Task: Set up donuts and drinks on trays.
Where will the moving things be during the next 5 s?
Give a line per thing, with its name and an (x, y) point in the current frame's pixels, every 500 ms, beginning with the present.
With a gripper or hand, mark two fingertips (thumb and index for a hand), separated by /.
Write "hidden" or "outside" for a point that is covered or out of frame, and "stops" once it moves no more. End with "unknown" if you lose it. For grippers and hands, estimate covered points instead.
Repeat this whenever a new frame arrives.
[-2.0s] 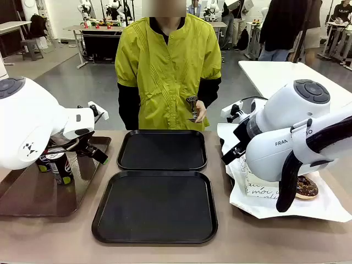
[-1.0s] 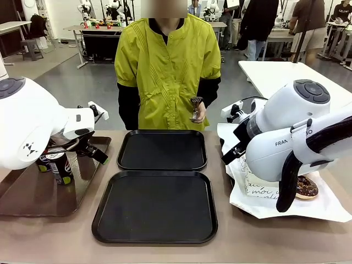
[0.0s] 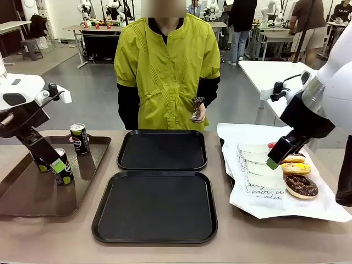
red glazed donut: (281, 148) (281, 148) (281, 148) (281, 148) (281, 148) (281, 148) (281, 148) (280, 148) (279, 147) (279, 146) (277, 138)
metal tongs: (197, 109) (198, 109) (198, 111) (198, 111) (197, 109) (227, 101) (293, 114) (301, 119) (302, 118) (296, 116) (291, 112)
hand on the left: outside outside outside outside outside outside outside outside outside (136, 129)/(132, 135) (161, 131)/(157, 138)
hand on the right: (200, 106)/(193, 121) (200, 106)/(193, 121) (200, 107)/(194, 121) (200, 107)/(195, 121) (201, 105)/(195, 120) (229, 98)/(230, 111) (290, 112)/(300, 118) (298, 120)/(305, 125) (299, 119)/(304, 125) (292, 116)/(299, 122) (288, 110)/(296, 115)
robot's left gripper: (62, 171)/(47, 157) (72, 172)/(56, 157) (59, 146)/(49, 153) outside outside outside outside outside outside (34, 129)/(12, 135) (35, 134)/(4, 133)
robot's right gripper: (293, 152)/(271, 166) (285, 150)/(263, 163) (301, 160)/(295, 150) outside outside stops

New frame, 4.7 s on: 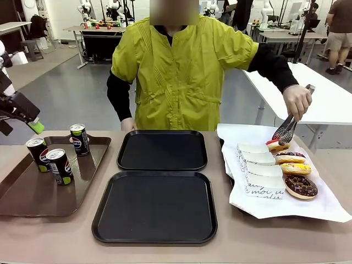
red glazed donut: (278, 146) (277, 133) (275, 120) (262, 106) (226, 95) (176, 107) (169, 113) (168, 123) (172, 160) (184, 198) (189, 214)
white printed paper box: (254, 152) (254, 152) (254, 152) (243, 143) (213, 123) (176, 121) (168, 122) (167, 133) (170, 172) (182, 206) (187, 220)
metal tongs: (293, 116) (290, 109) (287, 103) (276, 94) (248, 88) (209, 97) (200, 99) (203, 95) (221, 97) (222, 100) (219, 100)
hand on the left: (136, 129)/(132, 135) (177, 133)/(173, 141) (217, 136)/(215, 146) (231, 131)/(230, 140) (202, 114)/(203, 120) (164, 108)/(165, 116) (156, 109)/(157, 117) (155, 120)/(154, 127) (157, 155)/(155, 168) (168, 190)/(166, 207) (158, 147)/(158, 158)
hand on the right: (289, 114)/(297, 120) (286, 107)/(295, 112) (283, 100)/(292, 104) (274, 91)/(282, 96) (250, 85)/(254, 91) (212, 94)/(210, 100) (202, 95)/(202, 102) (207, 94)/(209, 103) (221, 99)/(213, 111) (222, 99)/(215, 112) (217, 99)/(211, 112)
robot's left gripper: (40, 132)/(12, 134) (35, 134)/(4, 133) (40, 135)/(10, 134) (63, 141)/(35, 139) (64, 150)/(35, 149) (68, 154)/(39, 154) (69, 158)/(41, 158) (74, 163)/(47, 163) (76, 164)/(49, 164) (69, 166)/(59, 166) (68, 166)/(57, 167)

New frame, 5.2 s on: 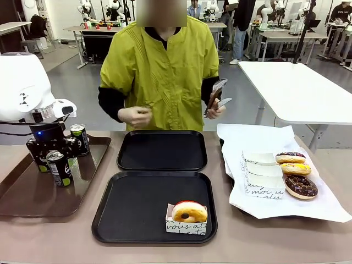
purple sprinkled donut: (290, 158) (290, 158) (290, 158) (290, 158) (290, 158) (290, 158) (289, 155) (284, 140) (273, 114) (261, 95) (214, 91)
white printed paper box: (259, 162) (259, 162) (259, 162) (259, 162) (259, 162) (259, 162) (259, 162) (259, 162) (259, 162) (251, 148) (205, 122)
black Pepsi can: (59, 168) (41, 157) (26, 149) (20, 149) (31, 155) (86, 175) (121, 178) (128, 179) (110, 170) (59, 148) (47, 144)
metal tongs: (216, 98) (207, 99) (204, 100) (224, 102) (276, 115) (313, 126) (314, 128) (305, 117) (292, 98) (279, 85) (243, 85)
hand on the left: (149, 110)/(150, 116) outside outside outside outside outside outside (189, 138)/(191, 146) (235, 148)/(240, 157) (239, 141)/(244, 147) (193, 115)/(196, 122)
hand on the right: (214, 99)/(207, 112) (204, 98)/(202, 110) (201, 98)/(203, 110) (224, 101)/(229, 112) (276, 112)/(286, 119) (310, 129)/(315, 137) (309, 130)/(314, 137) (301, 117)/(309, 120) (287, 95)/(296, 99) (274, 82)/(285, 88) (243, 81)/(246, 87)
robot's left gripper: (67, 167)/(57, 167) (62, 163)/(44, 162) (38, 146)/(16, 145) (33, 148)/(12, 146) (39, 151)/(18, 149) (101, 179)/(83, 172) (137, 179)/(120, 173) (143, 180)/(125, 174) (129, 179)/(112, 173) (57, 140)/(37, 138) (62, 142)/(43, 141)

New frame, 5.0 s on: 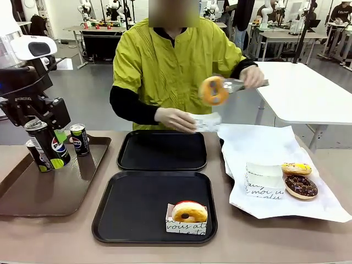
purple sprinkled donut: (214, 91) (173, 112) (167, 119) (188, 180) stops
white printed paper box: (205, 122) (173, 124) (169, 130) (188, 188) stops
black Pepsi can: (47, 144) (46, 145) (96, 160) (73, 166) (29, 158) (52, 154) (100, 179) (119, 189) (119, 191) stops
metal tongs: (243, 85) (205, 98) (203, 94) (228, 78) (224, 78) (212, 79) (205, 80) (208, 82) (245, 98) (282, 114) (298, 127)
hand on the left: (193, 115)/(196, 122) (159, 111)/(161, 119) (155, 118)/(156, 126) (176, 172)/(175, 186) (167, 150)/(163, 162) (133, 130)/(129, 135) outside outside outside outside outside
hand on the right: (243, 81)/(246, 87) (206, 95)/(205, 102) (207, 90)/(212, 98) (223, 78)/(231, 86) (219, 79)/(227, 87) (210, 87)/(206, 92) (203, 87)/(199, 94) (206, 88)/(202, 96) (244, 98)/(247, 107) (282, 108)/(291, 118) (294, 124)/(302, 134)
robot's left gripper: (62, 142)/(43, 141) (61, 143)/(42, 141) (108, 159)/(90, 156) (95, 167)/(78, 162) (41, 158)/(24, 152) (64, 155)/(47, 150) (113, 179)/(96, 175) (130, 188)/(114, 183) (132, 192)/(113, 185) (134, 181)/(107, 172) (125, 175)/(95, 166)

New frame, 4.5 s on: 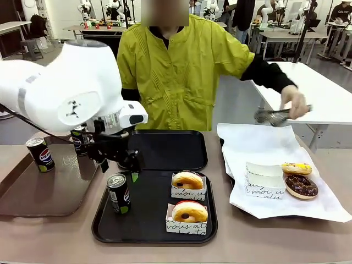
yellow glazed donut: (295, 168) (295, 168) (294, 167) (288, 152) (277, 127) (266, 102) (259, 91) (256, 90) (253, 89) (227, 95) (196, 101)
white printed paper box: (263, 174) (263, 174) (263, 174) (263, 174) (263, 174) (262, 174) (258, 168) (253, 158) (247, 148) (223, 139) (193, 131)
metal tongs: (282, 114) (298, 127) (314, 140) (306, 137) (281, 124) (257, 111) (246, 105) (244, 104) (241, 103) (227, 102) (209, 102)
hand on the left: outside outside outside outside outside (179, 123)/(183, 129) (190, 125)/(194, 133) (208, 130)/(212, 140) (225, 135)/(231, 146) (207, 129)/(211, 139) (180, 120)/(182, 128)
hand on the right: (282, 108)/(291, 118) (294, 124)/(302, 134) (305, 140)/(313, 149) (295, 138)/(302, 146) (270, 125)/(277, 131) (245, 112)/(252, 117) (234, 105)/(240, 110) (233, 103)/(236, 109) (231, 102)/(233, 108) (219, 100)/(220, 107) (205, 99)/(205, 105)
robot's left gripper: (134, 181)/(107, 172) (125, 175)/(95, 166) (127, 177)/(97, 168) (118, 146)/(88, 141) (75, 101)/(45, 103) (46, 99)/(17, 102) (42, 104)/(15, 106) (42, 103)/(15, 105) (36, 113)/(9, 115) (41, 129)/(14, 131) (47, 136)/(21, 138)

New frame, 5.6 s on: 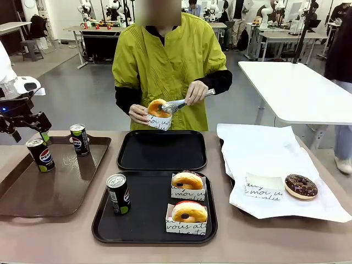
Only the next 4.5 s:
yellow glazed donut: (159, 109) (159, 117) (181, 145) (186, 152) stops
white printed paper box: (158, 120) (161, 126) (181, 151) (187, 157) stops
black Pepsi can: (41, 155) (41, 155) (41, 155) (40, 155) (39, 155) (37, 156) (37, 156) (39, 141) (53, 124) (61, 122)
metal tongs: (188, 101) (196, 96) (212, 98) (214, 101) (212, 103) (210, 105) (224, 113) (272, 132) (294, 157) (295, 158)
hand on the left: (148, 109)/(148, 114) (149, 116)/(150, 123) (170, 141)/(172, 150) outside outside outside outside outside outside outside
hand on the right: (188, 97)/(186, 103) (198, 96)/(200, 106) (209, 96)/(206, 107) (210, 98)/(204, 108) (208, 99)/(201, 110) (206, 101)/(197, 112) (218, 105)/(223, 115) (260, 122)/(270, 124) (280, 141)/(286, 149) (281, 143)/(287, 152)
robot's left gripper: (45, 141)/(20, 141) (46, 141)/(20, 141) (49, 148)/(24, 147) (48, 151)/(23, 150) (48, 150)/(25, 150) (41, 152)/(35, 152) (45, 152)/(31, 152) (48, 138)/(34, 135) (61, 123)/(49, 117) (69, 120)/(57, 115)

